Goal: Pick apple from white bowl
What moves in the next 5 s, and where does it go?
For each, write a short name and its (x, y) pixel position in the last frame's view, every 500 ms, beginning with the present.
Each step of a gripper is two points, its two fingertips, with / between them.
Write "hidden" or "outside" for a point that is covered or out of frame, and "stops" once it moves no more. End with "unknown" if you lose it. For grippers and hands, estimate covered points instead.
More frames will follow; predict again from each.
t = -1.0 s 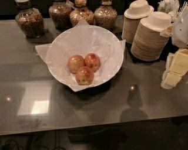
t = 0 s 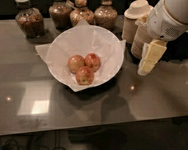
robot gripper: (142, 74)/(136, 23) (133, 72)/(124, 21) (124, 70)/(116, 24) (115, 68)/(107, 28) (111, 68)/(102, 30) (107, 67)/(97, 33) (105, 68)/(93, 36) (103, 68)/(91, 40) (102, 69)/(90, 42) (100, 71)/(88, 45) (99, 73)/(87, 48)

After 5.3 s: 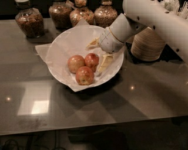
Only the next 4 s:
red apple: (92, 62) (92, 62) (92, 62) (92, 62) (92, 62) (93, 62) (92, 60) (89, 57) (85, 51)
robot gripper: (98, 74)/(85, 49) (97, 74)/(84, 51) (95, 74)/(84, 52) (94, 72)/(84, 53) (93, 71)/(84, 55) (94, 72)/(85, 55) (93, 70)/(85, 53) (91, 67)/(82, 48) (87, 63)/(79, 42)

